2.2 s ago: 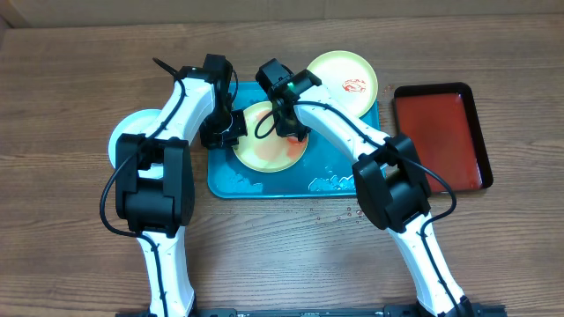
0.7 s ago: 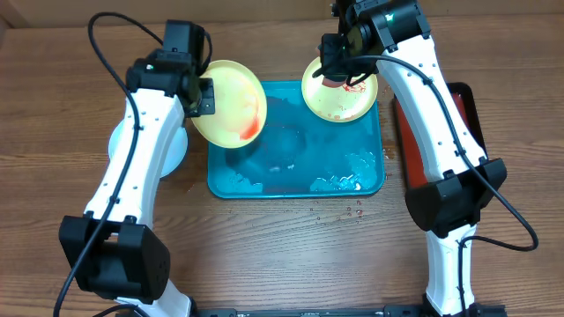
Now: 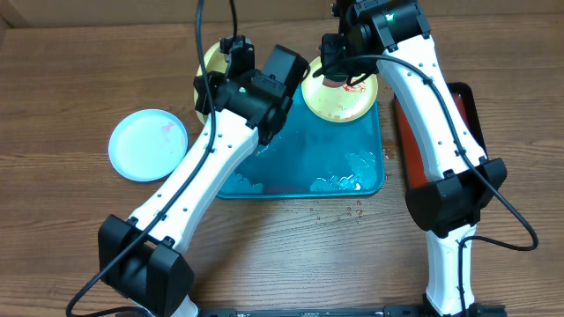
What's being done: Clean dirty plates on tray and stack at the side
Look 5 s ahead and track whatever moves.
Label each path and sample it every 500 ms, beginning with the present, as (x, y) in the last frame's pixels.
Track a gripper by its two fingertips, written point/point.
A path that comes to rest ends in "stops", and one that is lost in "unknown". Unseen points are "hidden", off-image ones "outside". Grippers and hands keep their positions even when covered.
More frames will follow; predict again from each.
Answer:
yellow plate with red smear: (217, 84) (208, 74) (195, 90) (159, 114) (151, 130) (149, 144) stops
yellow plate with red scribble: (339, 88) (339, 88) (339, 88) (339, 88) (339, 88) (339, 88) (339, 88) (339, 88) (341, 86) (342, 86) (323, 112)
pink and dark green sponge: (334, 78) (334, 78) (334, 79) (335, 79) (335, 79) (335, 79) (335, 79) (336, 79) (354, 76) stops
robot's left gripper: (195, 82)/(195, 82) (192, 73)/(192, 73) (213, 97)/(214, 97) (132, 122)/(133, 122) (110, 168)/(110, 168) (110, 163)/(133, 143) (168, 95)/(199, 84) (277, 112)/(303, 101) (302, 106)/(323, 101) (308, 110)/(315, 108) (293, 117)/(293, 117)
robot's right gripper: (337, 69)/(337, 69) (337, 69)/(337, 69) (337, 70)/(337, 70) (337, 70)/(338, 70) (337, 71)/(338, 71) (338, 71)/(338, 71) (337, 70)/(337, 70) (340, 69)/(340, 69) (358, 69)/(358, 69) stops

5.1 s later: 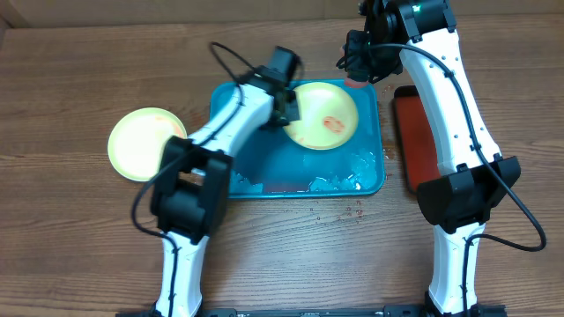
yellow plate with red scribble: (321, 115) (297, 121) (286, 125) (288, 127) (289, 128) (290, 129) (293, 129) (295, 128) (289, 129) (289, 129) (285, 125)
pink and dark green sponge: (355, 77) (329, 93) (316, 107) (314, 118) (312, 129) (291, 139) (307, 135) (319, 126) (280, 132) (293, 143) (308, 126)
robot's left gripper: (282, 118)/(282, 118) (246, 130)/(250, 129) (244, 138)/(253, 136) (251, 135)/(251, 135) (255, 139)/(256, 139) (256, 139)/(256, 139) (262, 141)/(262, 141) (259, 141)/(260, 141) (254, 141)/(254, 140) stops
robot's right gripper: (358, 70)/(358, 70) (329, 87)/(329, 87) (318, 95)/(318, 95) (317, 109)/(317, 109) (313, 130)/(313, 130) (291, 138)/(291, 138) (309, 146)/(309, 146) (320, 120)/(320, 120) (276, 133)/(276, 133) (298, 146)/(298, 146) (311, 118)/(311, 118)

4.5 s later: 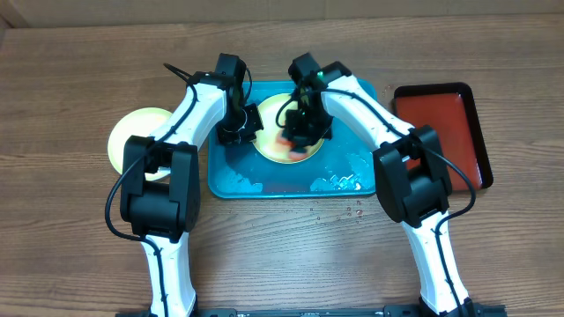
yellow plate with red scribble: (289, 129) (285, 125) (280, 124) (288, 127) (288, 127) (280, 124) (287, 135) (292, 133) (292, 133) (283, 129) (267, 116)
pink and dark green sponge: (294, 144) (308, 125) (268, 133) (285, 146) (308, 123) (284, 120) (279, 143) (309, 135) (312, 116) (353, 93) (362, 93)
robot's left gripper: (253, 140)/(253, 140) (250, 139)/(251, 139) (246, 139)/(246, 139) (252, 140)/(252, 140) (252, 140)/(252, 139) (246, 140)/(247, 140) (250, 140)/(250, 140) (255, 140)/(255, 140) (255, 140)/(255, 140) (244, 135)/(244, 134) (214, 98)/(214, 98)
robot's right gripper: (302, 144)/(302, 144) (308, 117)/(308, 117) (267, 138)/(267, 138) (293, 148)/(293, 148) (312, 116)/(312, 116) (278, 125)/(278, 125) (283, 147)/(283, 147) (317, 131)/(317, 131) (316, 109)/(316, 109) (368, 89)/(368, 89) (370, 87)/(370, 87)

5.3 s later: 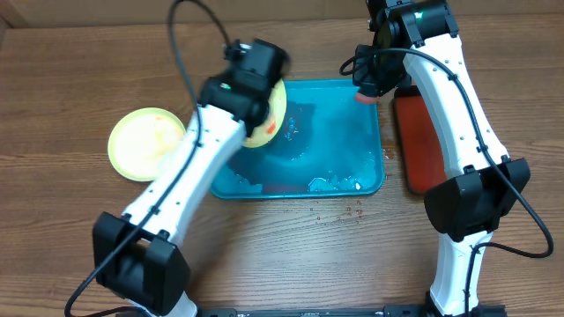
yellow plate with red scribble: (257, 107) (248, 93) (239, 81) (241, 85) (263, 114) (193, 110) (152, 127) (146, 142) stops
pink and dark green sponge: (367, 93) (367, 93) (367, 93) (367, 93) (367, 93) (367, 93) (367, 93) (367, 93) (380, 94) (424, 101) (441, 127)
robot's left gripper: (222, 95)/(222, 95) (229, 85)/(229, 85) (221, 77)/(221, 77) (217, 75)/(217, 75) (249, 105)/(249, 105) (166, 112)/(166, 112) (105, 149)/(105, 149) (100, 170)/(123, 150) (123, 139)/(152, 121) (199, 118)/(236, 111) (225, 109)/(266, 107)
robot's right gripper: (370, 86)/(370, 86) (370, 86)/(370, 86) (370, 86)/(370, 86) (370, 86)/(370, 86) (370, 86)/(370, 86) (370, 86)/(370, 86) (370, 86)/(370, 86) (370, 86)/(370, 86) (375, 86)/(375, 86) (430, 92)/(431, 92) (444, 135)/(444, 135)

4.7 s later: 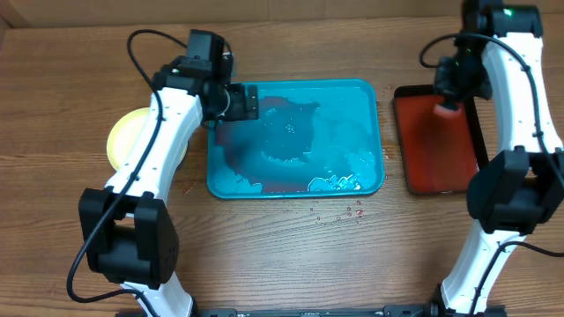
pink and dark green sponge: (448, 105) (436, 142) stops
robot's right gripper: (450, 103)/(450, 103) (438, 143)/(440, 143) (435, 128)/(456, 129) (460, 79)/(517, 75) (478, 161)/(554, 154) (410, 179)/(455, 172) (411, 171)/(456, 164) (415, 153)/(465, 145) (404, 177)/(452, 170) (403, 181)/(450, 175) (403, 181)/(450, 175)

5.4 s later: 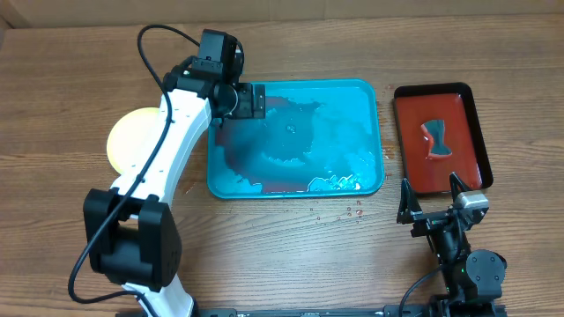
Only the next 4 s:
robot's left gripper: (218, 106)/(260, 104) (199, 101)/(243, 106) (170, 157)/(215, 162) (159, 180)/(206, 183) (155, 185)/(203, 187) stops

